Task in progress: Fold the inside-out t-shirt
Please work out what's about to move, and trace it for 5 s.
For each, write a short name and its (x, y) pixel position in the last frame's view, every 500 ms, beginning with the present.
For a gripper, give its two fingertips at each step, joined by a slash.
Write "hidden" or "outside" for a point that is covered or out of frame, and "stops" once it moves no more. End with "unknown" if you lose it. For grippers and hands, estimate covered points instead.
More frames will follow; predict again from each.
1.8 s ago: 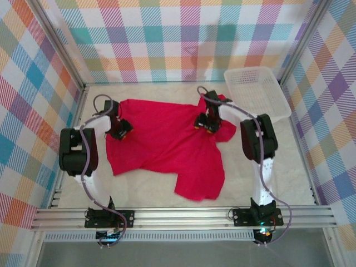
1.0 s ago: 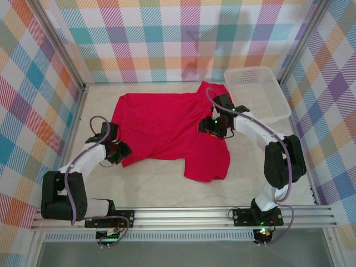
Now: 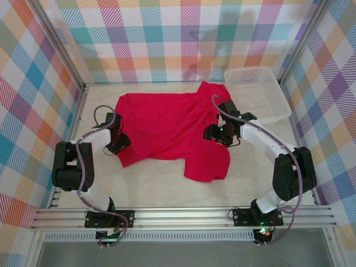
robot's left gripper: (120, 149)/(126, 145) (121, 140)/(122, 140) (118, 139)/(122, 136) (119, 146)/(125, 142) (121, 146)/(124, 144) (122, 145)/(122, 145) (116, 129)/(116, 129) (116, 128)/(116, 128) (110, 108)/(110, 108) (108, 98)/(108, 98) (126, 116)/(126, 116)
robot's right gripper: (205, 138)/(216, 141) (208, 140)/(215, 142) (214, 148)/(221, 150) (214, 148)/(222, 150) (214, 146)/(222, 149) (215, 146)/(221, 148) (219, 170)/(231, 174) (214, 170)/(218, 172) (217, 129)/(218, 129) (223, 114)/(223, 114) (232, 140)/(233, 140)

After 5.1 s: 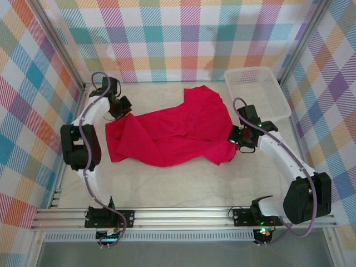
red t-shirt: (175, 131) (175, 131) (175, 131) (175, 131) (175, 131) (175, 110) (176, 93) (178, 119) (180, 145) (181, 160) (181, 160)
robot's left gripper: (128, 112)/(128, 112) (122, 122)/(129, 117) (121, 146)/(128, 141) (123, 142)/(129, 138) (125, 142)/(126, 141) (99, 78)/(100, 78) (17, 67)/(17, 67) (66, 76)/(66, 75) (98, 123)/(106, 117) (111, 136)/(120, 126) (108, 150)/(115, 139)
robot's right gripper: (234, 139)/(234, 139) (233, 139)/(233, 139) (231, 137)/(231, 137) (230, 136)/(230, 136) (229, 136)/(230, 136) (234, 95)/(234, 95) (269, 62)/(270, 62) (241, 55)/(242, 55) (201, 91)/(209, 95) (198, 126)/(208, 131) (204, 135)/(213, 141)

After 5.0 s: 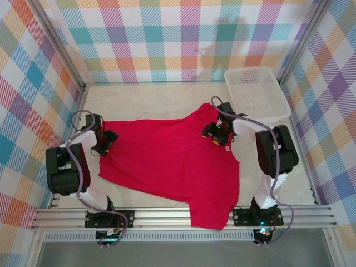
red t-shirt: (181, 160) (181, 160) (181, 159) (181, 157) (180, 154) (176, 142) (175, 136) stops
robot's left gripper: (108, 150)/(115, 139) (102, 143)/(111, 132) (101, 143)/(110, 133) (100, 142)/(109, 131) (108, 143)/(117, 132) (116, 126)/(124, 116) (105, 120)/(114, 110) (108, 148)/(115, 137) (100, 156)/(106, 144) (98, 166)/(103, 156) (99, 162)/(99, 162)
robot's right gripper: (204, 136)/(213, 141) (197, 121)/(204, 125) (195, 121)/(195, 122) (180, 80)/(186, 83) (193, 115)/(204, 119) (199, 105)/(209, 110) (197, 99)/(206, 104) (195, 136)/(205, 140) (205, 147)/(216, 152) (196, 140)/(206, 144) (198, 153)/(207, 157)

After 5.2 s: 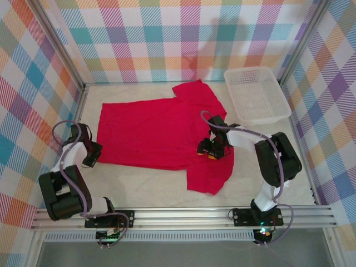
red t-shirt: (173, 136) (174, 135) (174, 135) (174, 136) (174, 136) (171, 136) (168, 134) (168, 131) (168, 131) (168, 129) (169, 122)
robot's left gripper: (96, 157)/(96, 157) (99, 161)/(104, 152) (106, 154)/(111, 146) (103, 163)/(107, 156) (106, 157)/(107, 157) (103, 155)/(103, 155) (101, 146)/(101, 146) (102, 135)/(108, 129) (106, 138)/(110, 133) (111, 137)/(111, 137) (97, 114)/(97, 114)
robot's right gripper: (200, 153)/(210, 156) (201, 146)/(212, 150) (203, 150)/(214, 154) (217, 164)/(227, 168) (218, 179)/(228, 183) (222, 187)/(222, 187) (221, 157)/(221, 158) (219, 141)/(219, 142) (217, 142)/(217, 142) (216, 141)/(217, 141) (218, 122)/(218, 123)

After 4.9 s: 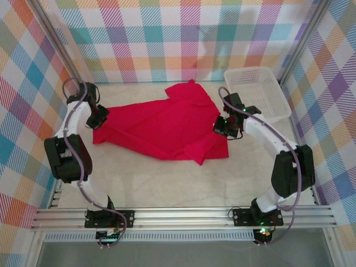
red t-shirt: (169, 127) (158, 112) (139, 122) (160, 152) (159, 147) (159, 147) (162, 150) (167, 153) stops
robot's left gripper: (103, 123)/(103, 123) (60, 79)/(60, 79) (3, 72)/(4, 72) (90, 105)/(90, 105) (100, 124)/(108, 117) (114, 144)/(121, 137) (116, 164)/(123, 155) (110, 139)/(118, 133) (109, 128)/(116, 122) (104, 125)/(110, 119) (99, 119)/(107, 113)
robot's right gripper: (217, 132)/(218, 132) (228, 80)/(228, 80) (276, 60)/(276, 60) (213, 71)/(214, 71) (198, 116)/(209, 119) (198, 134)/(204, 138) (215, 133)/(221, 137) (195, 128)/(202, 131) (196, 147)/(202, 149) (200, 151)/(207, 153) (201, 135)/(208, 137)

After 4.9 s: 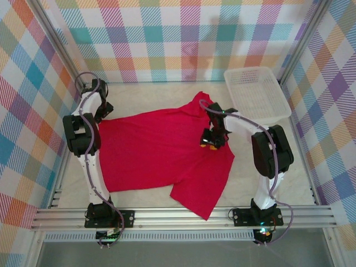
red t-shirt: (167, 154) (167, 154) (167, 154) (167, 154) (167, 154) (167, 154) (167, 152) (167, 152) (168, 149) (166, 139) (166, 139)
robot's left gripper: (100, 120)/(107, 114) (109, 119)/(120, 111) (112, 129)/(122, 121) (112, 131)/(122, 124) (112, 131)/(122, 124) (112, 131)/(122, 124) (113, 136)/(123, 129) (118, 140)/(128, 132) (122, 128)/(130, 121) (123, 113)/(131, 107) (93, 147)/(100, 138)
robot's right gripper: (203, 145)/(210, 147) (194, 111)/(201, 113) (197, 111)/(198, 112) (196, 110)/(199, 111) (196, 114)/(200, 115) (197, 114)/(198, 114) (187, 79)/(192, 80) (193, 93)/(201, 96) (202, 103)/(209, 107) (201, 95)/(208, 99) (195, 108)/(205, 112)

